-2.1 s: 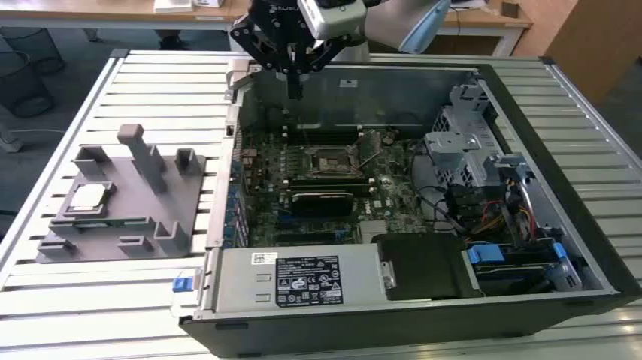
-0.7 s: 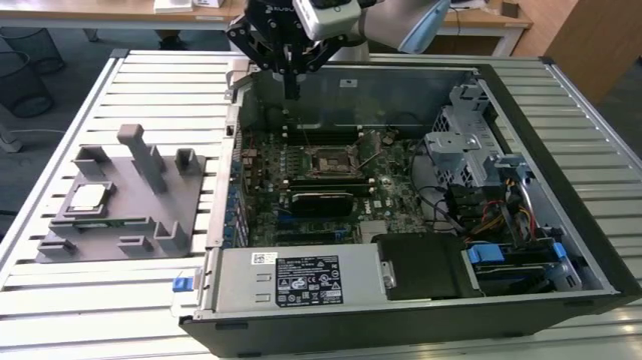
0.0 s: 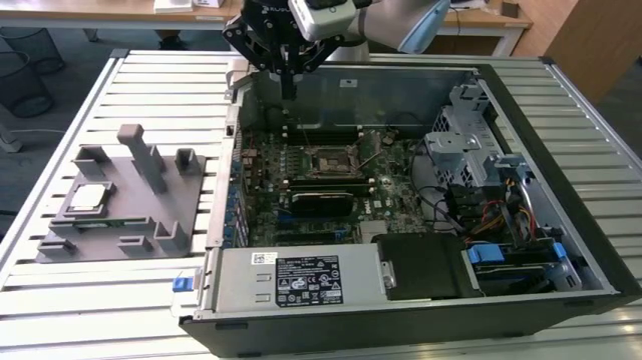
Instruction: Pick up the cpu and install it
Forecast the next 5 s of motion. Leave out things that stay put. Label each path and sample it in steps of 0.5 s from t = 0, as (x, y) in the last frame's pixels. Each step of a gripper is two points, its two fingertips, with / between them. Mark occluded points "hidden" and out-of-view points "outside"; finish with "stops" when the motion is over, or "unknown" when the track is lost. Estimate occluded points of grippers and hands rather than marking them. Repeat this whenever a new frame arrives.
gripper: (290, 110)/(289, 110) (287, 110)/(287, 110) (284, 111)/(284, 111) (282, 111)/(282, 111) (279, 112)/(278, 112) (276, 112)/(276, 112) (273, 112)/(273, 112) (271, 113)/(270, 113) (268, 113)/(267, 113) (265, 114)/(264, 114) (262, 114)/(261, 114)

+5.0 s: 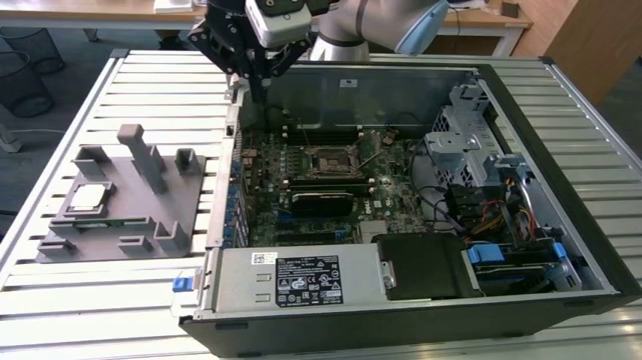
gripper: (262, 114)/(261, 114) (259, 114)/(259, 114) (256, 115)/(255, 115) (252, 115)/(252, 115) (249, 116)/(248, 116) (243, 118)/(243, 118) (231, 119)/(230, 119) (213, 120)/(213, 120) (196, 122)/(195, 122) (179, 125)/(178, 125) (161, 127)/(161, 127)

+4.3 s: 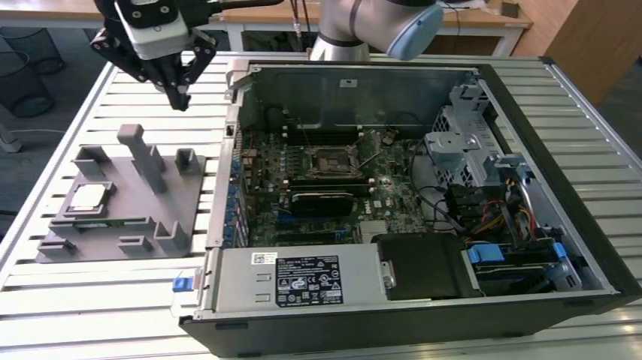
gripper: (186, 124)/(185, 124) (168, 126)/(168, 126) (151, 128)/(150, 128) (134, 130)/(134, 130) (119, 134)/(118, 134) (103, 139)/(103, 139) (89, 143)/(88, 143) (73, 147)/(72, 147) (58, 149)/(57, 149) (50, 150)/(49, 150) (47, 151)/(46, 151)

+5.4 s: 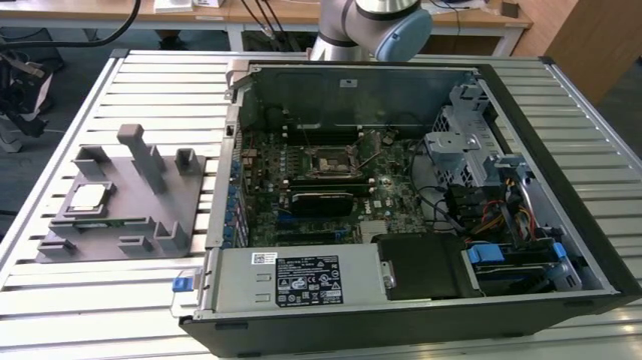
gripper: (46, 151)/(46, 151) (46, 152)/(45, 152) (46, 152)/(45, 152) (47, 154)/(46, 154) (48, 155)/(47, 155) (48, 157)/(48, 157) (50, 159)/(49, 159) (51, 161)/(51, 161) (55, 163)/(50, 163) (66, 167)/(42, 166) (74, 169)/(38, 169)

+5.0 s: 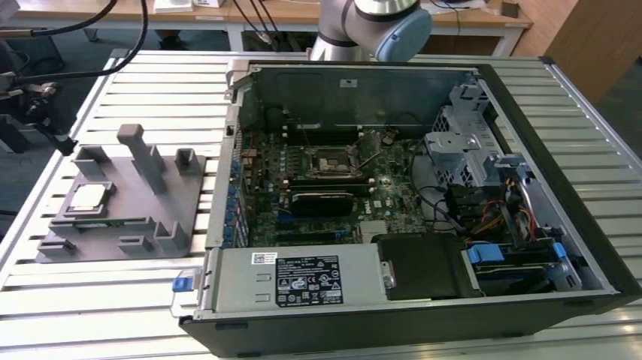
gripper: (74, 169)/(38, 169) (79, 173)/(38, 172) (80, 177)/(40, 176) (83, 180)/(43, 179) (87, 182)/(42, 183) (90, 185)/(45, 187) (93, 188)/(48, 190) (94, 191)/(51, 192) (96, 192)/(52, 194) (98, 195)/(55, 197) (100, 198)/(58, 200)

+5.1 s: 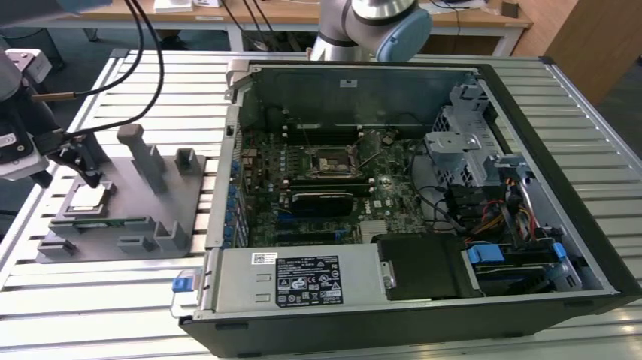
gripper: (100, 199)/(58, 200) (102, 202)/(61, 204) (105, 204)/(64, 207) (108, 206)/(68, 209) (108, 208)/(72, 210) (109, 208)/(74, 210) (109, 209)/(75, 211) (110, 210)/(76, 213) stops

